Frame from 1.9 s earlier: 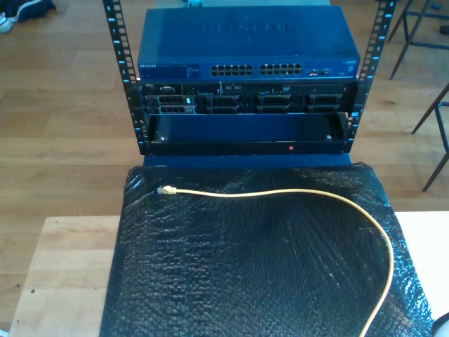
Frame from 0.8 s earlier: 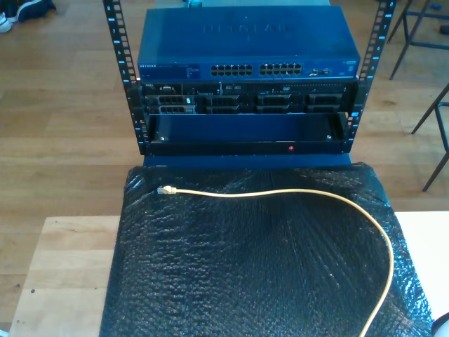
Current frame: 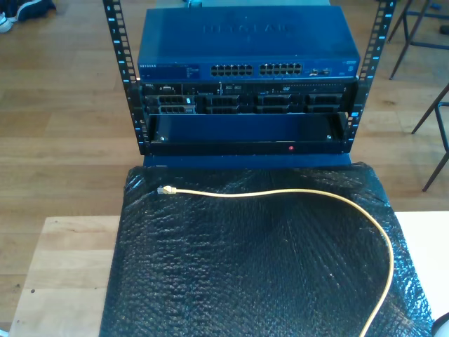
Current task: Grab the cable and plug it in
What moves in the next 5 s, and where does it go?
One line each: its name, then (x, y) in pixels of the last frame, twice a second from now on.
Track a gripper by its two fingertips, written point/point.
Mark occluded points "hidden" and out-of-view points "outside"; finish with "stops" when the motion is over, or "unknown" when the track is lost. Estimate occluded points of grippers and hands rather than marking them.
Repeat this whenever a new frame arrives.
robot's left gripper: outside outside outside outside outside outside outside (15, 329)/outside (24, 323)/outside (38, 306)/outside (47, 300)/outside
robot's right gripper: outside outside outside outside outside outside outside outside outside (417, 164)/(417, 126) (368, 156)/(369, 118)

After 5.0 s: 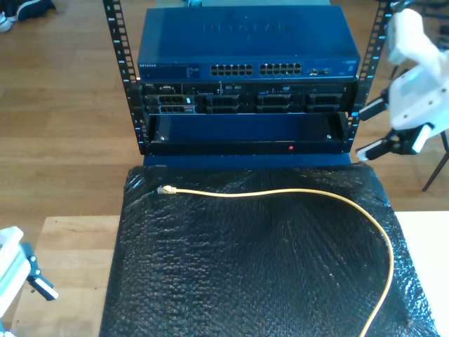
robot's left gripper: (47, 300)/outside (65, 292)/outside (77, 289)/(52, 334) (81, 288)/(57, 331) (81, 280)/(56, 321) (93, 262)/(74, 302) (97, 259)/(79, 298) (101, 257)/(84, 297) (104, 258)/(88, 297) stops
robot's right gripper: (368, 156)/(369, 118) (319, 157)/(319, 121) (268, 153)/(268, 117) (235, 161)/(235, 128) (211, 169)/(210, 136) (198, 179)/(196, 146) (191, 180)/(190, 147) (185, 192)/(186, 160) (185, 192)/(187, 160) (178, 197)/(180, 165) (178, 200)/(181, 170)

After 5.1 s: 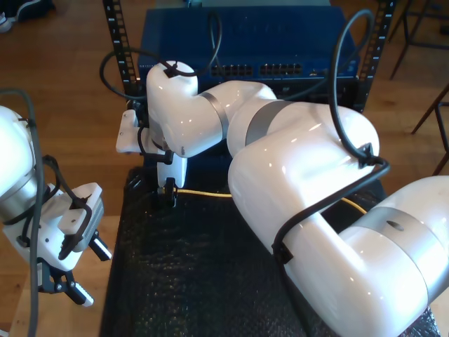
yellow ethernet cable: (320, 193) (320, 193) (320, 193) (320, 193) (320, 193) (320, 193) (321, 193) (338, 194) (360, 193) (389, 205) (386, 203)
robot's left gripper: (104, 259)/(88, 298) (104, 259)/(88, 298) (104, 259)/(88, 299) (104, 259)/(89, 299) (105, 260)/(89, 299) (104, 260)/(89, 299) (104, 260)/(89, 299) (108, 248)/(93, 287) (145, 214)/(130, 251) (184, 191)/(172, 229) (232, 156)/(224, 193)
robot's right gripper: (177, 201)/(180, 172) (176, 201)/(179, 179) (178, 200)/(180, 183) (180, 197)/(181, 185) (181, 194)/(182, 184) (180, 193)/(180, 186) (180, 192)/(180, 187) (202, 177)/(202, 173) (232, 150)/(233, 145) (284, 146)/(285, 141) (324, 156)/(323, 150)

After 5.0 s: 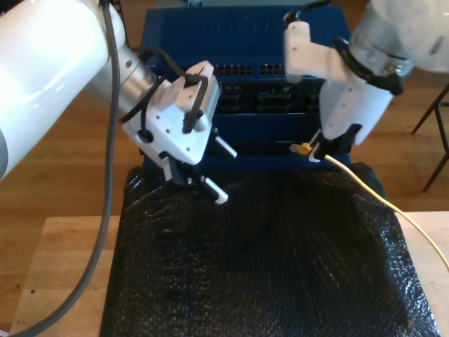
yellow ethernet cable: (386, 203) (385, 205) (384, 208) (381, 212) (378, 217) (375, 221) stops
robot's left gripper: (229, 158)/(221, 195) (265, 140)/(260, 178) (275, 115)/(274, 153) (278, 114)/(276, 151) (277, 115)/(276, 148) (278, 119)/(277, 146) (278, 126)/(277, 147) (279, 127)/(278, 143) (279, 131)/(278, 146) stops
robot's right gripper: (322, 155)/(321, 149) (331, 148)/(331, 141) (325, 141)/(324, 135) (325, 140)/(324, 133) (319, 141)/(318, 135) (309, 149)/(309, 143) (303, 148)/(303, 143) stops

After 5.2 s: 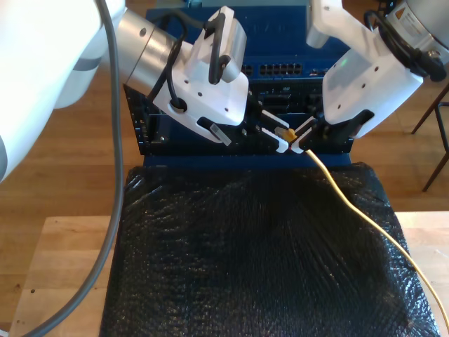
yellow ethernet cable: (373, 224) (373, 224) (373, 224) (373, 224) (373, 224) (372, 221) (370, 213) (370, 207) (370, 202) (369, 199) (368, 194)
robot's left gripper: (279, 131)/(279, 143) (280, 133)/(279, 143) (282, 131)/(282, 139) (282, 134)/(282, 141) (283, 135)/(282, 140) (285, 127)/(285, 132) (280, 114)/(280, 119) (278, 109)/(279, 112) (278, 107)/(277, 109) (270, 102)/(269, 103) (268, 99)/(267, 99)
robot's right gripper: (303, 146)/(303, 140) (303, 146)/(303, 140) (302, 146)/(302, 140) (302, 146)/(302, 140) (302, 146)/(302, 140) (310, 147)/(310, 122) (319, 145)/(318, 100) (329, 138)/(322, 81) (333, 134)/(317, 73) (333, 122)/(324, 54) (328, 122)/(318, 43)

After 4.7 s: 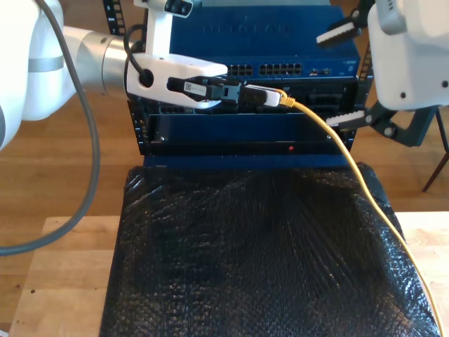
yellow ethernet cable: (369, 197) (368, 190) (364, 186) (361, 180) (359, 181) (356, 180) (355, 178) (351, 173) stops
robot's left gripper: (272, 101)/(271, 102) (267, 97)/(265, 97) (266, 92)/(263, 92) (255, 83)/(251, 82) (254, 88)/(250, 86) (253, 83)/(249, 82) (252, 85)/(248, 84) (246, 78)/(242, 76) stops
robot's right gripper: (339, 120)/(330, 45) (326, 124)/(314, 44) (331, 109)/(323, 25) (312, 116)/(304, 33) (293, 116)/(288, 36) (286, 109)/(284, 41) (275, 108)/(272, 53) (275, 103)/(273, 56) (278, 94)/(277, 48) (277, 93)/(276, 50) (270, 90)/(270, 57)

